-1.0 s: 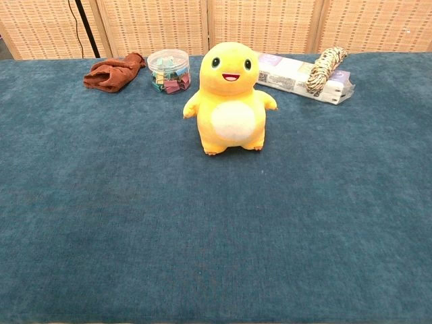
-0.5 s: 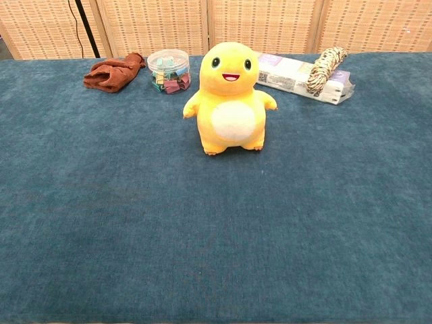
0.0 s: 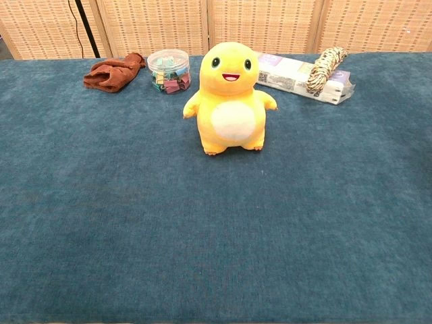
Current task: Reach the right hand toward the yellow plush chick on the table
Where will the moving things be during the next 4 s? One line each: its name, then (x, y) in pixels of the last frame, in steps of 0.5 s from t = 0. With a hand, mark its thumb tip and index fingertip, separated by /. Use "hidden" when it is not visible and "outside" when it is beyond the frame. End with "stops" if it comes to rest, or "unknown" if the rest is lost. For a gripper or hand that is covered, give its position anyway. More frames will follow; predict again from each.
five-fingered robot hand: outside (339, 28)/(390, 1) (239, 45)/(257, 15) (214, 21)/(233, 0) (192, 50)/(211, 18) (180, 59)/(200, 30) (181, 77)/(201, 45) (185, 79)/(205, 46) (197, 32)/(217, 18)

